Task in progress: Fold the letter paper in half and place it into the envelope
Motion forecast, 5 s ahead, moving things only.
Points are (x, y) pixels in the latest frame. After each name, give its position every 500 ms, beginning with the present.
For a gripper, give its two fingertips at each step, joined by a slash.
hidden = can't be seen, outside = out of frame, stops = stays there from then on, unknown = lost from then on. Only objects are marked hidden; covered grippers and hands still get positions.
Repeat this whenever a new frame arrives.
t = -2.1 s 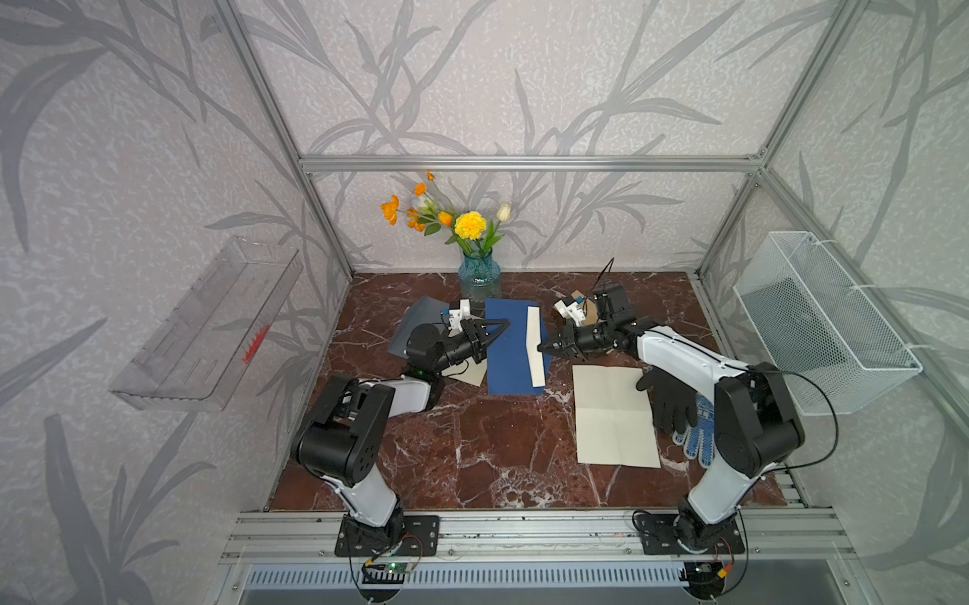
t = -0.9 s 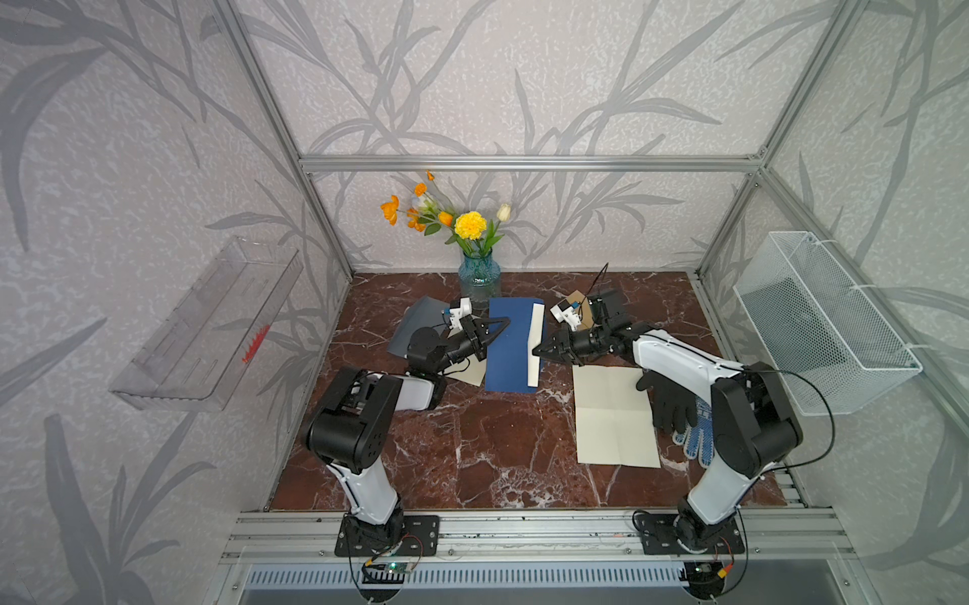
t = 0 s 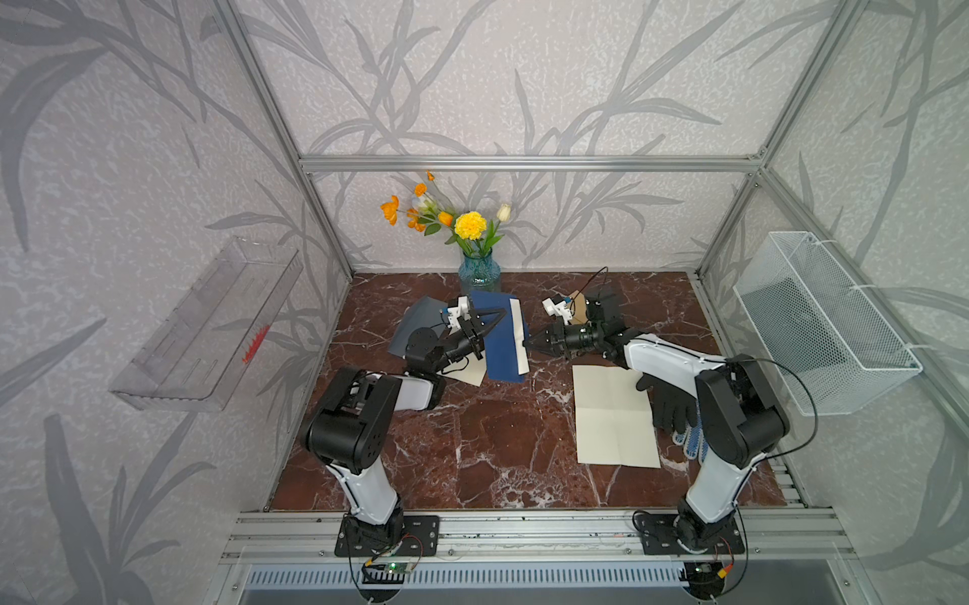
robot's right gripper: (522, 344)/(522, 345) (521, 351)/(525, 356) (523, 345)/(523, 345) (519, 337)/(520, 337) (518, 342)/(518, 342) (522, 348)/(523, 349) (534, 342)/(538, 348) (536, 341)/(536, 341) (526, 333)/(526, 333) (529, 336)/(531, 339) (555, 347)/(570, 363)

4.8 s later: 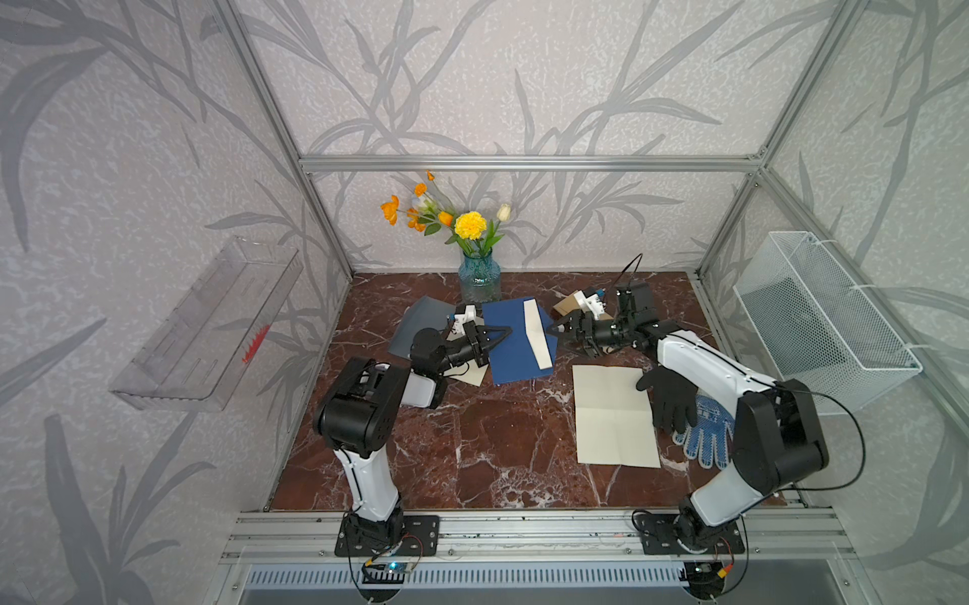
robot's right gripper: (547, 331)/(559, 346) (560, 356)/(566, 363) (555, 337)/(557, 339) (541, 337)/(542, 342) (532, 338)/(535, 347) (529, 338)/(532, 348) (527, 338)/(531, 348) (554, 333)/(557, 342) (548, 339)/(551, 349) (562, 339)/(564, 346) (549, 335)/(552, 348)

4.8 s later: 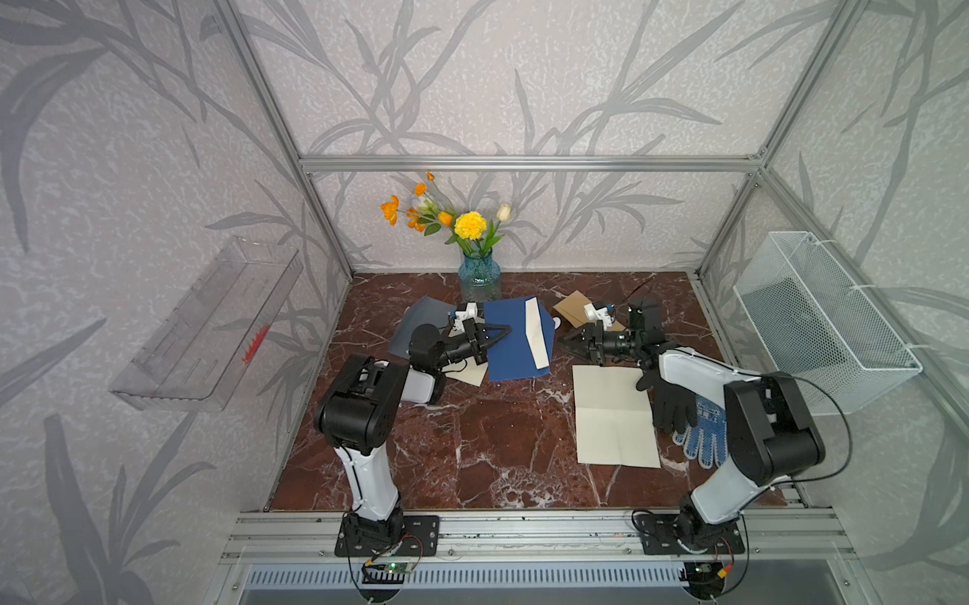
blue envelope: (518, 339) (516, 339) (515, 339) (513, 339) (510, 343) (513, 352) (519, 371) (525, 384) (525, 389) stops
folded cream letter paper: (521, 337) (519, 337) (518, 337) (516, 338) (513, 340) (516, 349) (522, 368) (528, 381) (528, 386) stops
robot's left gripper: (510, 330)/(510, 330) (511, 331)/(511, 330) (511, 330)/(511, 329) (511, 332)/(511, 331) (511, 332)/(511, 331) (508, 352)/(506, 326) (513, 365)/(522, 351) (517, 375)/(526, 367) (537, 364)/(544, 357) (544, 374)/(546, 373) (537, 384)/(538, 384)
robot's right gripper: (559, 339)/(561, 347) (533, 332)/(535, 345) (535, 333)/(536, 346) (531, 334)/(533, 347) (519, 336)/(519, 338) (522, 353)/(522, 354) (526, 373)/(526, 374) (531, 387)/(531, 388) (533, 394)/(534, 394) stops

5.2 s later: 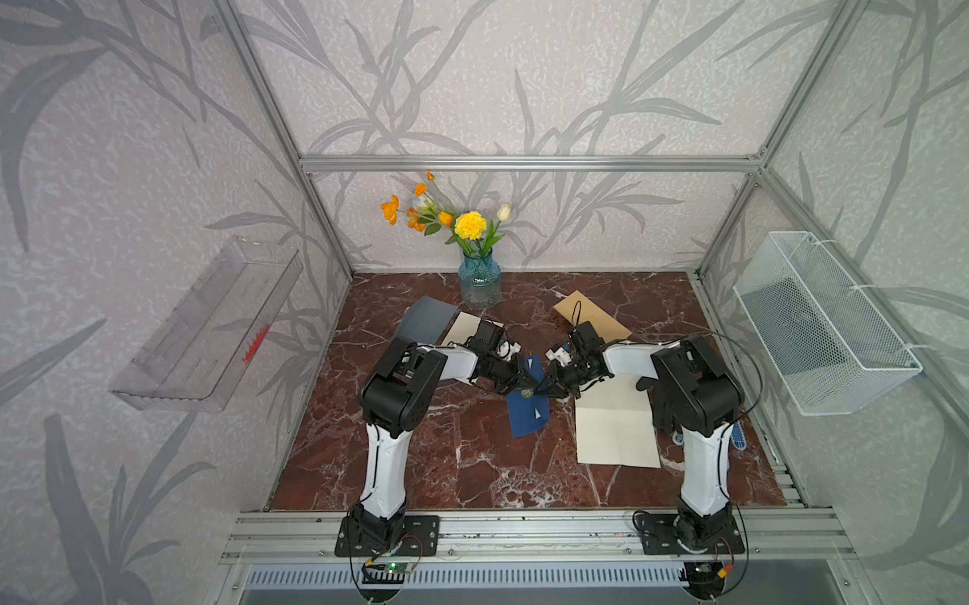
robot's left gripper: (537, 385)/(538, 384) (534, 384)/(535, 384) (534, 384)/(535, 384) (534, 385)/(539, 382) (522, 393)/(529, 389) (519, 395)/(520, 394) (534, 371)/(535, 371) (532, 387)/(533, 387) stops
robot's right gripper: (535, 395)/(537, 396) (551, 397)/(559, 399) (552, 404)/(553, 404) (548, 415)/(548, 415) (549, 416)/(550, 416) (549, 416)/(550, 416) (549, 416)/(550, 416) (549, 416)/(549, 416) (548, 416)/(549, 417) (557, 422)/(558, 422) (542, 398)/(543, 398)

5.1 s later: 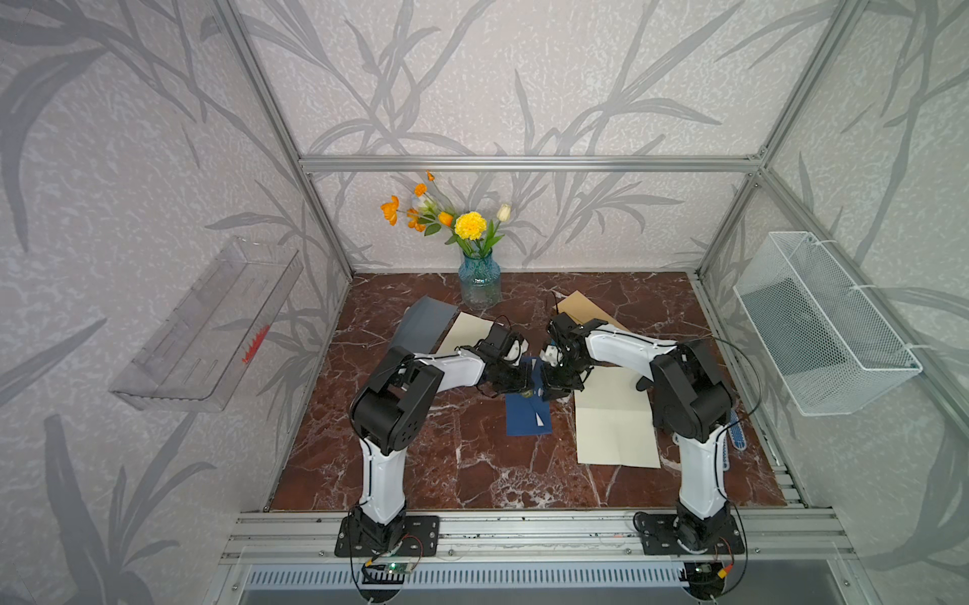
robot's left gripper: (530, 392)/(531, 392) (532, 392)/(533, 392) (534, 391)/(534, 391) (530, 388)/(531, 388) (494, 378)/(520, 375) (464, 385)/(501, 378) (387, 371)/(426, 359) (352, 385)/(388, 368) (364, 369)/(401, 356) (372, 361)/(408, 351) (373, 361)/(410, 351)
robot's right gripper: (545, 399)/(546, 399) (547, 391)/(547, 391) (543, 367)/(543, 367) (545, 363)/(545, 364) (554, 362)/(556, 362) (547, 375)/(573, 380) (587, 368)/(621, 367) (628, 365)/(666, 363) (627, 353)/(665, 351) stops

